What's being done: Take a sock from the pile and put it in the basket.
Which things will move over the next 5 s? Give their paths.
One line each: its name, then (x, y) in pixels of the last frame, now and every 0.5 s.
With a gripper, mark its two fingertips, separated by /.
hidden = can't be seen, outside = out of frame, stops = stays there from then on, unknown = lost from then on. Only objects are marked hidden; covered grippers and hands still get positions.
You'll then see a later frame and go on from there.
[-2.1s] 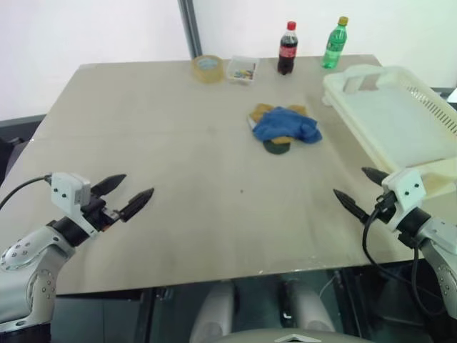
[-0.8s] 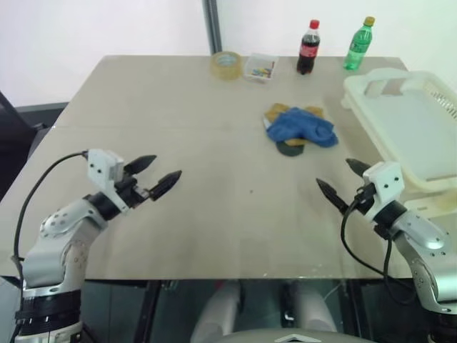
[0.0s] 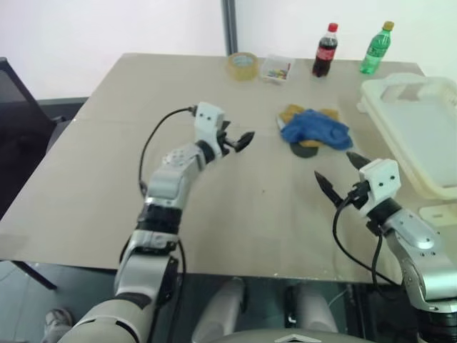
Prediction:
blue sock: (313, 128) (308, 126) (304, 125) (299, 125) (292, 124) (287, 124) (266, 135) (226, 173) (219, 180) (169, 177) (152, 179)
blue sock: (328, 129) (323, 127) (319, 126) (313, 125) (306, 123) (303, 123) (300, 122) (303, 123) stops
mustard yellow sock: (301, 126) (296, 125) (293, 125) (287, 124) (281, 123) (277, 123) (274, 123) (278, 124) stops
mustard yellow sock: (320, 120) (314, 117) (310, 116) (304, 115) (298, 114) (294, 114) (290, 114) (295, 115) stops
light grey sock: (297, 128) (292, 126) (288, 126) (283, 125) (276, 124) (273, 124) (270, 124) (274, 125) stops
dark green sock: (303, 140) (297, 139) hidden hidden hidden hidden hidden (281, 136) stops
left gripper: (231, 121)/(255, 132) (261, 129)/(279, 136) (240, 135)/(254, 142) (206, 145)/(223, 155) (188, 152)/(208, 166) (185, 152)/(208, 169) (182, 160)/(206, 178) (182, 186)/(205, 202) (195, 195)/(206, 205) (150, 180)/(154, 185) (133, 176)/(135, 181)
right gripper: (314, 171)/(346, 152) (321, 153)/(358, 134) (299, 145)/(329, 130) (274, 135)/(296, 123) (262, 132)/(278, 123) (261, 133)/(270, 128) (246, 148)/(251, 143) (218, 185)/(223, 172) (241, 185)/(247, 172) (259, 179)/(266, 166) (260, 180)/(266, 169)

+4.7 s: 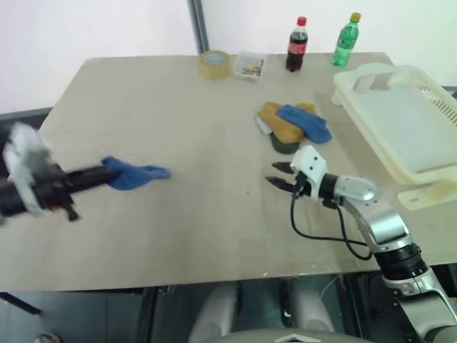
blue sock: (134, 174) (165, 183) (195, 191) (222, 201) (225, 209) stops
blue sock: (306, 123) (304, 122) (302, 121) (300, 121) (299, 121) (298, 121) (297, 120) stops
mustard yellow sock: (281, 123) (279, 122) (277, 122) (274, 121) (273, 121) (272, 121) (271, 121) stops
mustard yellow sock: (298, 115) (296, 114) (294, 114) (291, 113) (291, 113) (290, 113) stops
light grey sock: (277, 124) (275, 124) (273, 123) (270, 123) (270, 123) (269, 123) (267, 123) stops
dark green sock: (283, 136) (281, 136) (279, 135) (277, 135) (276, 135) (275, 135) stops
left gripper: (116, 169)/(119, 174) (144, 182)/(146, 186) (171, 195)/(173, 198) (195, 207)/(196, 210) (195, 197)/(202, 206) (202, 160)/(218, 176) (199, 149)/(223, 164) (190, 157)/(220, 170) (191, 160)/(221, 175) stops
right gripper: (264, 177)/(271, 164) (258, 182)/(263, 173) (251, 187)/(254, 181) (250, 196)/(251, 192) (254, 206)/(260, 192) (260, 172)/(273, 155) (270, 135)/(285, 121) (275, 122)/(290, 111) (280, 125)/(296, 117) (288, 128)/(300, 121) (292, 131)/(299, 126)

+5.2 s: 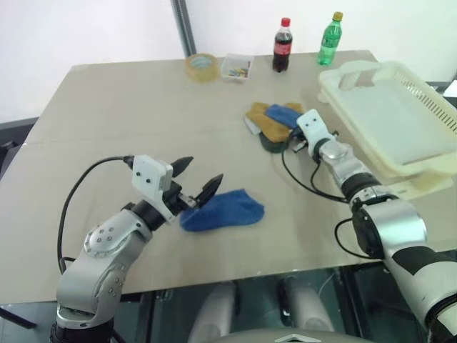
blue sock: (221, 211) (221, 211) (222, 211) (224, 211) (224, 211) (218, 217) (218, 218) stops
blue sock: (293, 121) (262, 127) (223, 167) (231, 172) (230, 170) (234, 182) (236, 180) (235, 174) (224, 204) (213, 212) (215, 217)
mustard yellow sock: (268, 123) (258, 122) stops
mustard yellow sock: (286, 114) (281, 120) stops
dark green sock: (271, 136) (256, 136) stops
left gripper: (193, 157)/(223, 174) (193, 155)/(222, 171) (184, 161)/(211, 179) (164, 170)/(191, 179) (196, 169)/(208, 174) (185, 191)/(191, 195) (203, 173)/(212, 180) (208, 167)/(211, 171) (189, 205)/(191, 209) (184, 206)/(186, 209) (169, 208)/(179, 222)
right gripper: (291, 133)/(295, 129) (262, 141)/(266, 138) (238, 173)/(239, 170) (248, 190)/(253, 174) (253, 169)/(255, 165) (250, 187)/(252, 184) (258, 183)/(260, 180) (264, 174)/(265, 170) (251, 198)/(252, 194) (245, 211)/(246, 207) (254, 211)/(255, 206)

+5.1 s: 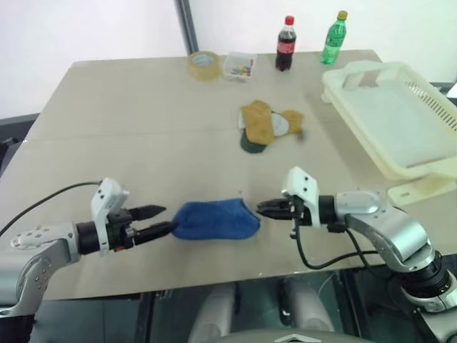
blue sock: (216, 221) (217, 220) (219, 220) (235, 219) (238, 219) (239, 219) (239, 220) (239, 221) (267, 190) (378, 89) (383, 111)
blue sock: (216, 218) (217, 218) (218, 218) (233, 216) (236, 217) (237, 217) (238, 218) (238, 219) (266, 189) (377, 87) (382, 110)
left gripper: (166, 208)/(178, 225) (177, 215)/(188, 231) (186, 216)/(195, 231) (221, 204)/(231, 220) (243, 207)/(257, 223) (244, 208)/(256, 224) (226, 207)/(237, 227) (211, 210)/(223, 232) (215, 198)/(229, 221) (261, 148)/(278, 170) (278, 126)/(299, 144)
right gripper: (256, 211)/(257, 206) (230, 220)/(231, 216) (229, 222)/(230, 218) (231, 221)/(233, 218) (238, 220)/(239, 216) (264, 217)/(270, 192) (253, 215)/(259, 199) (246, 219)/(249, 210) (266, 194)/(268, 190) (379, 98)/(381, 93) (383, 117)/(386, 111)

